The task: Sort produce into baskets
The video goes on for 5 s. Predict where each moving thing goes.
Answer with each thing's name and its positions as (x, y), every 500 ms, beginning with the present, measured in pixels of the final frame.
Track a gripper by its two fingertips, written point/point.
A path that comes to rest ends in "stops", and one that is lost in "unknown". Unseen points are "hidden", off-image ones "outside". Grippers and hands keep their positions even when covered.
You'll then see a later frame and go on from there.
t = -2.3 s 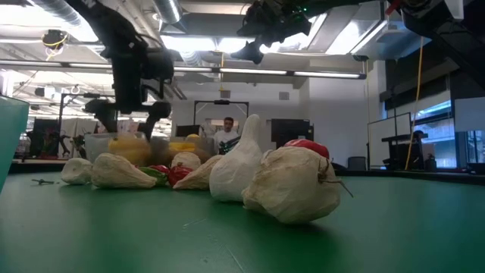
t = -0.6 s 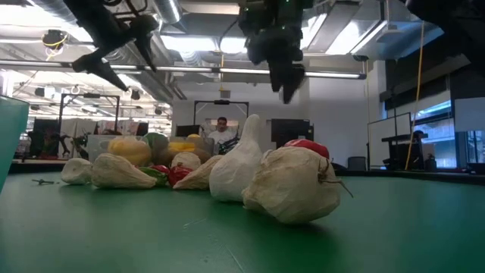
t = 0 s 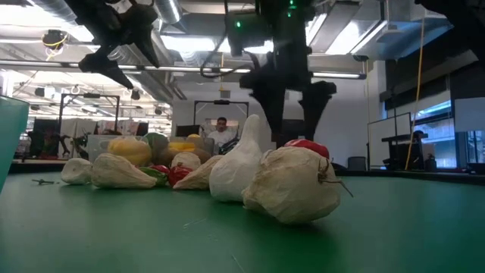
red bell pepper: (306, 159) (307, 156) (308, 154) (280, 109) (252, 64) (229, 2) (222, 0) (220, 0) (217, 5) (213, 17) (204, 35)
robot's left gripper: (133, 89)/(158, 68) (135, 88)/(158, 67) (135, 88)/(159, 68) (138, 86)/(161, 66) (174, 54)/(188, 22) (199, 12)/outside (212, 7)/outside (219, 6)/outside (219, 5)/outside (218, 5)/outside (195, 56)/(205, 33)
robot's right gripper: (275, 129)/(310, 130) (275, 131)/(311, 133) (283, 154)/(319, 156) (283, 147)/(304, 149) (246, 48)/(261, 59) outside outside outside outside outside/(236, 2) outside/(254, 20)

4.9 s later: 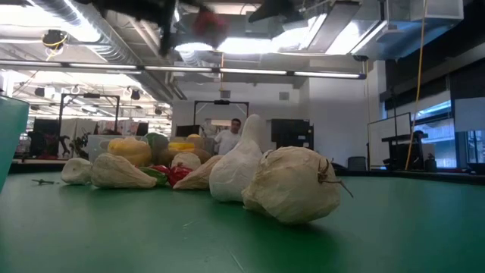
red bell pepper: (210, 27) (181, 65) (152, 102) (131, 125) (121, 126) (112, 127) (107, 128) stops
robot's left gripper: (207, 38)/(213, 10) (129, 100)/(152, 95) (127, 114)/(151, 114) (125, 124)/(149, 123) (114, 126)/(141, 125) (111, 116)/(137, 117) (137, 66)/(154, 43) (124, 11)/outside (119, 1)/outside (121, 16)/outside (121, 23)/outside
robot's right gripper: outside/(249, 15) outside/(259, 24) (246, 1)/(259, 24) (249, 4)/(262, 27) (250, 3)/(262, 26) (250, 3)/(261, 26) outside/(255, 19) outside/(231, 34) outside/(215, 48) (192, 53)/(206, 95) (229, 146)/(244, 157)

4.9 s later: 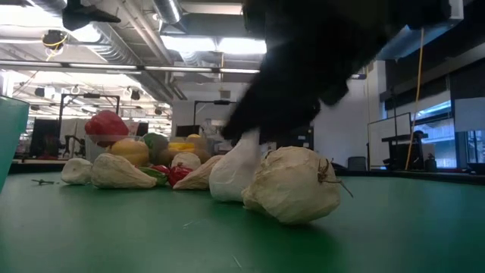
white long-necked garlic bulb: (239, 167) (234, 161) (232, 166) (227, 165) (205, 150) hidden hidden hidden hidden hidden hidden
robot's left gripper: (121, 22)/outside (121, 24)/outside (120, 26)/outside (118, 29)/outside (118, 29)/outside (118, 29)/outside (118, 30)/outside (117, 31)/outside (111, 25)/outside (34, 19)/outside outside
robot's right gripper: (212, 117)/(230, 138) (246, 168)/(256, 174) (231, 155)/(249, 168) (214, 160)/(233, 169) (194, 141)/(209, 153) outside outside outside outside outside outside

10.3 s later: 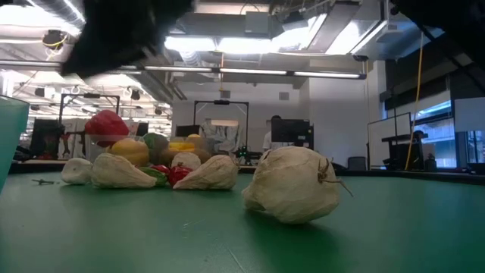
beige tapered garlic bulb: (120, 173) (120, 173) (124, 173) (130, 172) (132, 169) hidden hidden hidden hidden hidden hidden
green chili pepper: (152, 176) (152, 176) (153, 176) (160, 177) (167, 178) stops
robot's right gripper: (60, 61)/(83, 68) (91, 116)/(111, 124) (92, 144)/(112, 145) (107, 174)/(124, 169) (96, 123)/(106, 125) outside outside outside outside outside outside

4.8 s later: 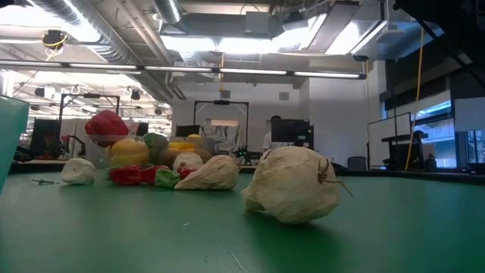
robot's right gripper: outside outside outside outside outside outside outside (66, 38)/(93, 66) (54, 131)/(87, 139) (63, 158)/(95, 163) (79, 170)/(94, 171)

